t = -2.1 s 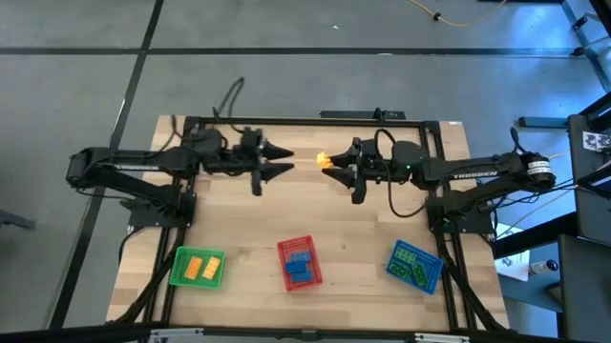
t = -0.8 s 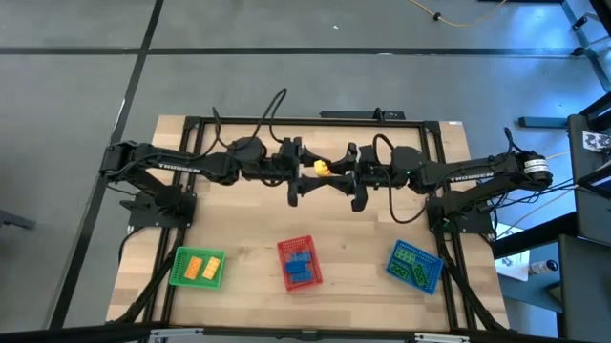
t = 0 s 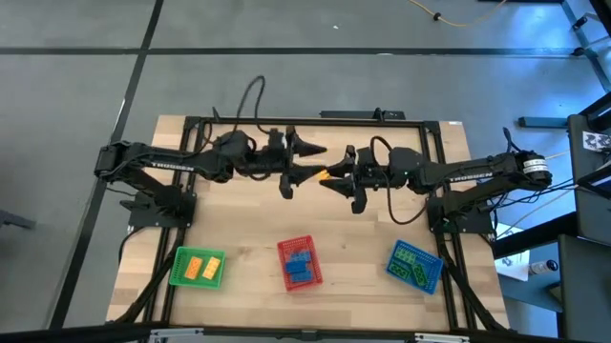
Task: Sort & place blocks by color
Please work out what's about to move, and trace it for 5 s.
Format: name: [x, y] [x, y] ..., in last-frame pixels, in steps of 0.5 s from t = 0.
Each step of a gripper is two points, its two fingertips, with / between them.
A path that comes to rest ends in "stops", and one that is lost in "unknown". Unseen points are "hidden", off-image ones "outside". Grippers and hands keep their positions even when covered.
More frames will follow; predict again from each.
orange block: [321, 172] [323, 170] [323, 169] [323, 169] [319, 170] [290, 165] [254, 170] [236, 199] [217, 240] hidden hidden
robot's left gripper: [327, 152]/[327, 168] [328, 159]/[328, 174] [328, 162]/[328, 173] [328, 166]/[328, 174] [328, 165]/[328, 173] [297, 157]/[297, 166] [257, 162]/[257, 170] [251, 162]/[252, 170] [226, 231]/[228, 237] [203, 262]/[204, 271] [203, 264]/[201, 273]
robot's right gripper: [320, 180]/[319, 172] [321, 178]/[320, 169] [321, 178]/[320, 169] [321, 180]/[320, 168] [321, 184]/[319, 166] [347, 168]/[347, 150] [358, 162]/[359, 144] stops

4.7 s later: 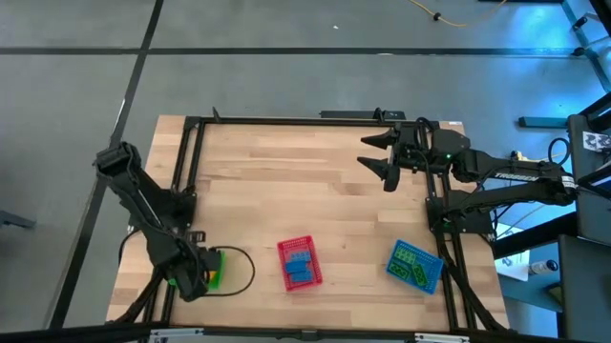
robot's left gripper: [203, 263]/[203, 272] [204, 262]/[202, 273] [197, 266]/[195, 278] [218, 239]/[218, 250] [257, 155]/[259, 166] [257, 148]/[259, 160] [247, 165]/[247, 166] [231, 173]/[231, 174] [234, 178]/[234, 178] [241, 183]/[241, 183] [241, 184]/[241, 185]
robot's right gripper: [357, 158]/[361, 140] [357, 158]/[361, 140] [357, 158]/[361, 140] [357, 158]/[361, 140] [358, 157]/[361, 139] [358, 156]/[362, 138] [358, 156]/[361, 138] [358, 155]/[361, 138] [358, 155]/[361, 139] [358, 155]/[361, 140] [372, 169]/[372, 161]

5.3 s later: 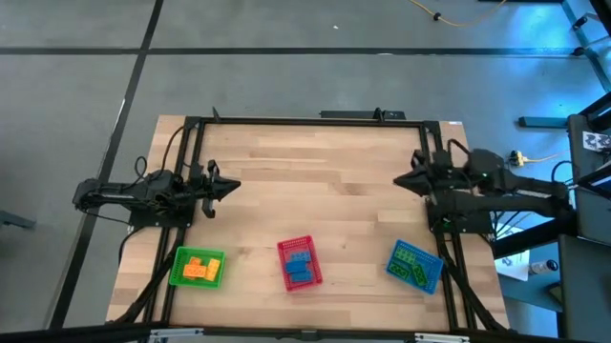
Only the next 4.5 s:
robot's right gripper: [393, 182]/[393, 181] [398, 181]/[398, 181] [389, 183]/[389, 183] [382, 196]/[382, 196] stops

